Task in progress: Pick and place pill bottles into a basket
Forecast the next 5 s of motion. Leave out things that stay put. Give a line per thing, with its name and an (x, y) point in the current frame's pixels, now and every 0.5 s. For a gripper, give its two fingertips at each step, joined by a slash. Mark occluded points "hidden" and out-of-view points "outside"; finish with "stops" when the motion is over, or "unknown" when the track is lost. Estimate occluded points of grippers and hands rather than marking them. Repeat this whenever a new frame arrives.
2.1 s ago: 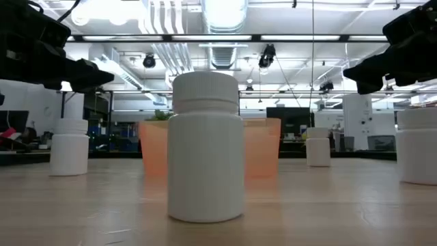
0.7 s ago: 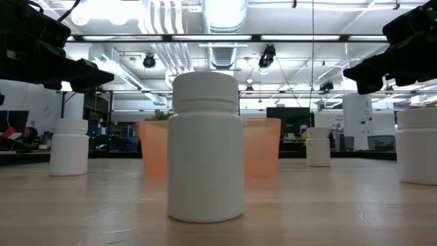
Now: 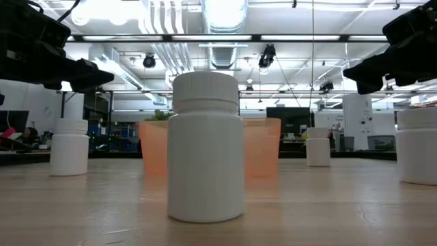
robot's right gripper: (361, 65)/(343, 75) (361, 65)/(343, 75) (361, 65)/(343, 75) (361, 65)/(343, 75) (361, 65)/(343, 75) (361, 65)/(343, 75) (361, 65)/(343, 75) (361, 65)/(343, 75) (361, 65)/(343, 74) (360, 60)/(343, 73) (358, 54)/(343, 71)

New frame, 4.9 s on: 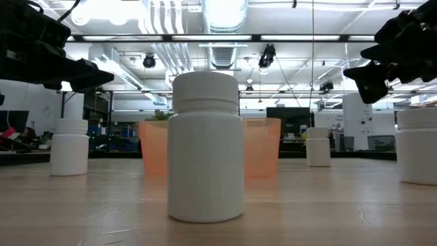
robot's right gripper: (359, 57)/(343, 74) (357, 51)/(342, 69) (350, 40)/(337, 58) (359, 5)/(341, 26) outside outside (361, 4)/(346, 23) (374, 1)/(352, 37) outside/(387, 42) outside/(378, 69) outside/(375, 71)

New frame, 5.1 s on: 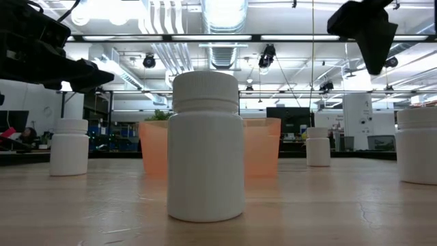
white pill bottle: (424, 146) (424, 146) (424, 146) (424, 146) (424, 146) (423, 139) (413, 112) (367, 62) (332, 62) (300, 77) (268, 92)
robot's right gripper: outside/(375, 75) outside/(383, 108) outside/(390, 126) outside/(386, 123) outside/(388, 124) (431, 119)/(405, 123) (420, 81)/(394, 90) (370, 31)/(352, 44) (329, 39)/(316, 49) (285, 48)/(274, 56) (258, 60)/(247, 67)

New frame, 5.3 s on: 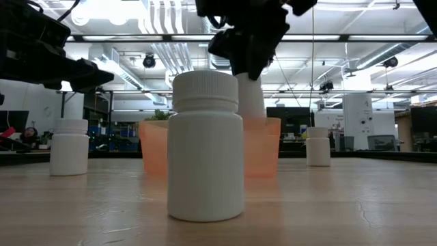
white pill bottle: (249, 101) (251, 121) (252, 140) (253, 145) stops
robot's right gripper: (253, 78)/(242, 84) (253, 116)/(241, 120) (255, 125)/(242, 129) (261, 126)/(244, 131) (268, 94)/(251, 101) (267, 65)/(260, 75) (307, 86)/(296, 93) (316, 104)/(307, 108) (317, 120)/(309, 123) (318, 129)/(310, 130) (319, 133)/(311, 134)

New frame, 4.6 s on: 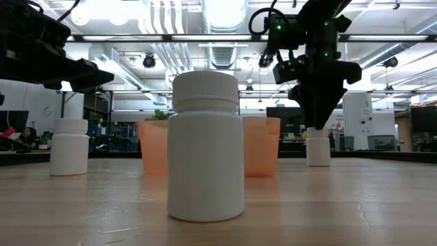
white pill bottle: (318, 147) (318, 147) (316, 147) (315, 137) (299, 109) (283, 82) (274, 88) (264, 102) hidden hidden hidden
robot's right gripper: (317, 129)/(309, 130) (320, 136)/(311, 137) (316, 138)/(310, 138) (315, 127)/(309, 128) (301, 100)/(295, 103) (287, 67)/(280, 72) (273, 71)/(265, 77) (266, 84)/(258, 88) (260, 118)/(252, 120) (261, 136)/(252, 137) (264, 130)/(252, 133)

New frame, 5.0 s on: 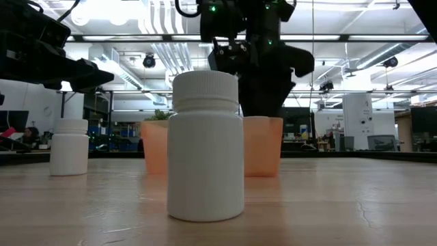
robot's right gripper: (264, 130)/(252, 133) (245, 90)/(234, 95) (233, 91)/(225, 94) (221, 98)/(215, 101) (221, 120)/(215, 123) (222, 121)/(217, 124) (234, 137)/(229, 140) (235, 142)/(230, 144) (232, 140)/(227, 143) (229, 140)/(225, 142) (233, 134)/(229, 137)

